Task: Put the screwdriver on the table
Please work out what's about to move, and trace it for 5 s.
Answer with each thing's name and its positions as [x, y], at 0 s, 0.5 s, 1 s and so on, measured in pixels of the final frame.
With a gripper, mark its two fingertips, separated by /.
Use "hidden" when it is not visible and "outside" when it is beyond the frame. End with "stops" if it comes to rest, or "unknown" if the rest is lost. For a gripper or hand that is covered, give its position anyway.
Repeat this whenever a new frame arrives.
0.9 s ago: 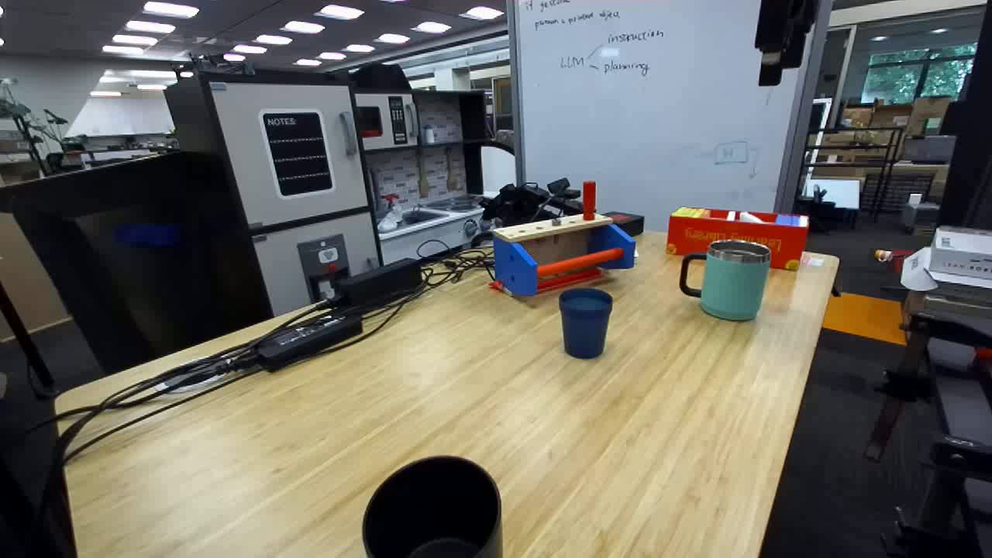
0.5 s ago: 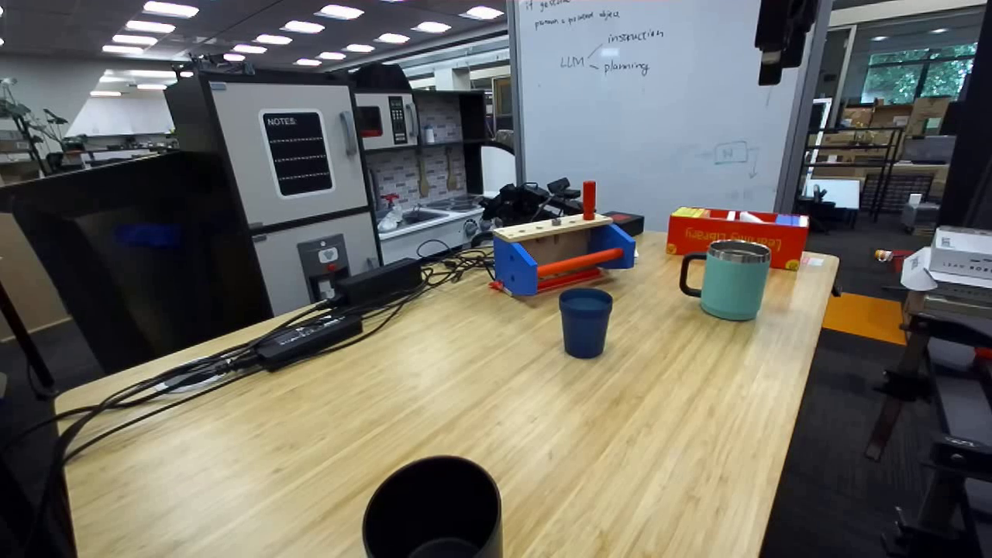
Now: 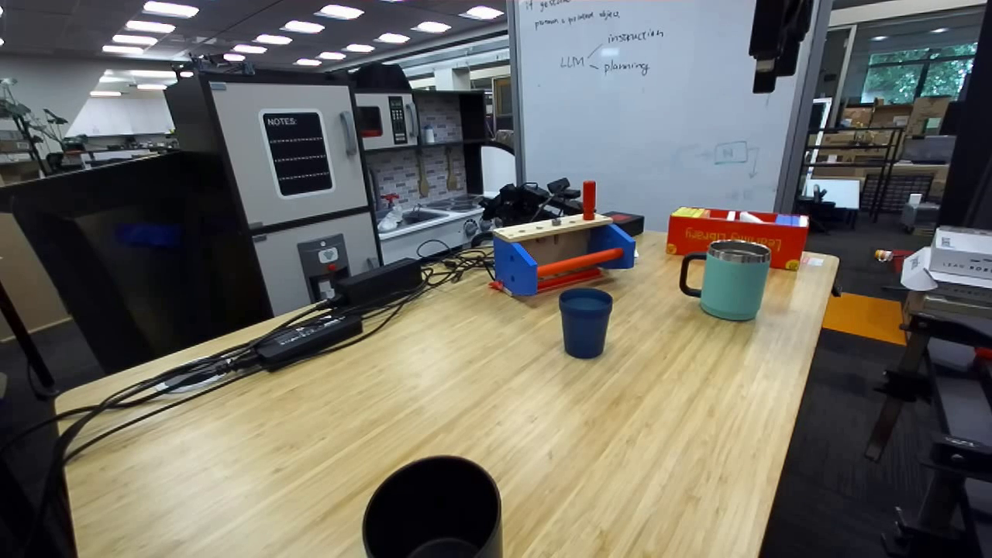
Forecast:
red-handled screwdriver: [589, 211] [589, 211] [589, 211] [589, 211] [589, 211] [589, 211] [589, 211] [589, 208] [588, 196] [588, 179] [622, 146]
gripper: [780, 75]/[763, 90] [696, 94]/[672, 102] [670, 100]/[644, 107] [646, 104]/[617, 111] [616, 146]/[584, 152] [611, 168]/[578, 173] [610, 178]/[577, 184] [607, 189]/[583, 194] [598, 196]/[588, 197] [598, 165]/[588, 167] [631, 125]/[621, 125]

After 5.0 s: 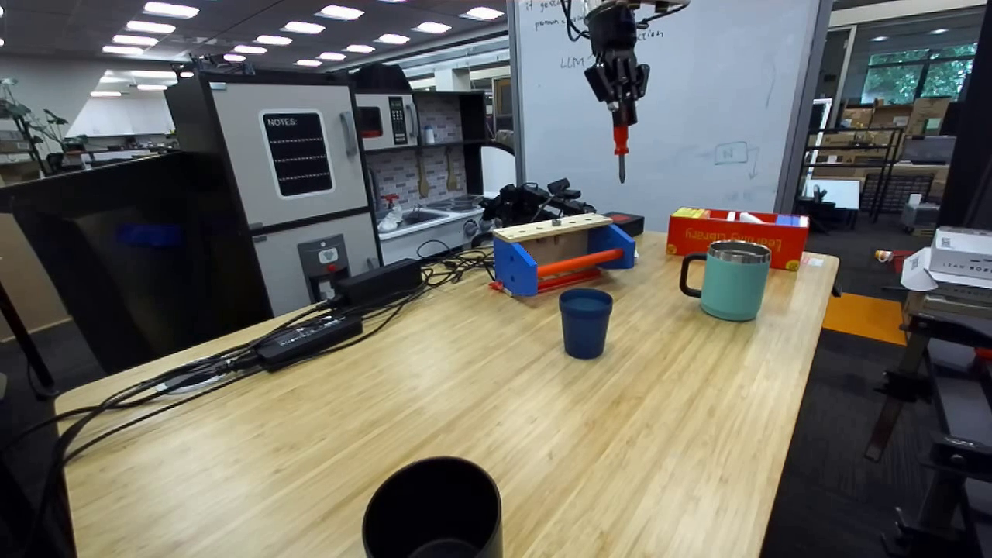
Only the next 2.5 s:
red-handled screwdriver: [622, 146] [659, 192] [664, 253] [660, 281] [654, 296] [648, 310]
gripper: [631, 125]/[621, 125] [667, 170]/[660, 170] [673, 235]/[668, 236] [658, 270]/[653, 272] [651, 263]/[636, 268] [630, 193]/[608, 198]

